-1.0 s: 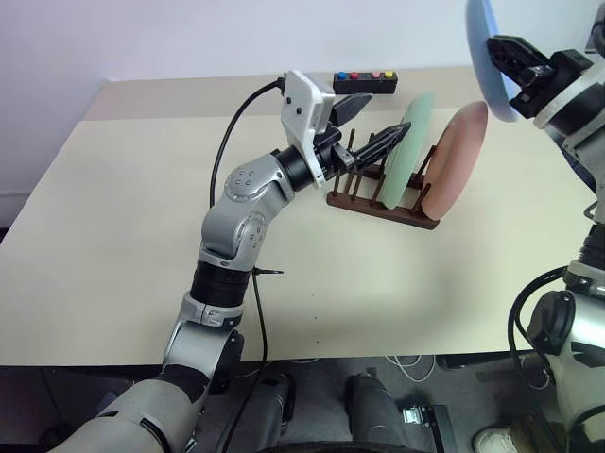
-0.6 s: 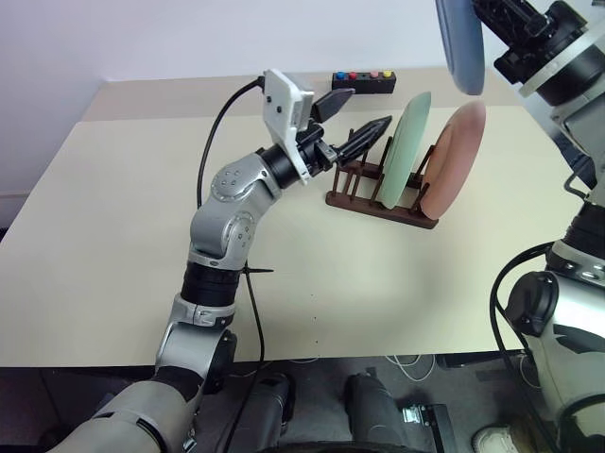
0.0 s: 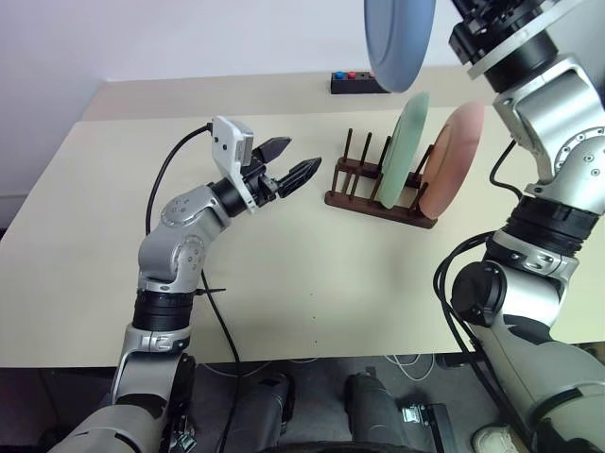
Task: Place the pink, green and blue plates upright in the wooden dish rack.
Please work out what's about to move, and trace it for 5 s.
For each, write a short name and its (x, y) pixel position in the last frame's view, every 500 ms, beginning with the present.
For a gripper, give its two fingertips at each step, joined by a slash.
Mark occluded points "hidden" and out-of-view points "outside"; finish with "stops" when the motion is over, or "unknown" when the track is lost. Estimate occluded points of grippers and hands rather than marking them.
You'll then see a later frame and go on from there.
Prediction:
blue plate: (400, 14) (393, 45) (389, 71) (370, 83) (365, 92) (359, 90) (351, 90) (344, 97) (351, 112) (353, 121) (350, 136)
left gripper: (291, 139)/(321, 159) (283, 147)/(312, 168) (285, 147)/(313, 168) (286, 147)/(315, 168) (288, 147)/(317, 168) (290, 147)/(319, 169) stops
right gripper: (425, 0)/(430, 0) (418, 0)/(422, 0) (412, 24)/(416, 22) (388, 39)/(391, 37) (379, 49)/(382, 47) (372, 47)/(376, 45) (363, 46)/(367, 44) (355, 54)/(359, 52) (362, 73)/(366, 71) (366, 83)/(370, 81) (361, 87)/(366, 88)

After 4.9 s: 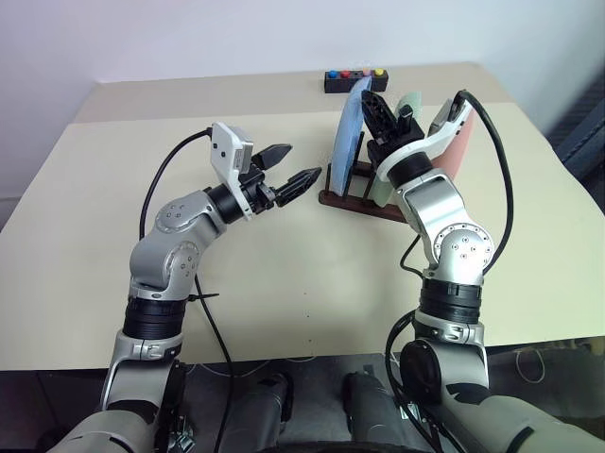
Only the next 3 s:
left gripper: (292, 146)/(321, 169) (293, 146)/(324, 170) (295, 147)/(324, 170) (292, 148)/(320, 172) (264, 156)/(286, 180) (228, 180)/(243, 210) (208, 194)/(220, 227)
right gripper: (361, 93)/(366, 91) (360, 63)/(368, 74) (368, 43)/(375, 54) (388, 54)/(397, 60) (389, 175)/(396, 163) (407, 232)/(423, 194) (417, 248)/(439, 198)

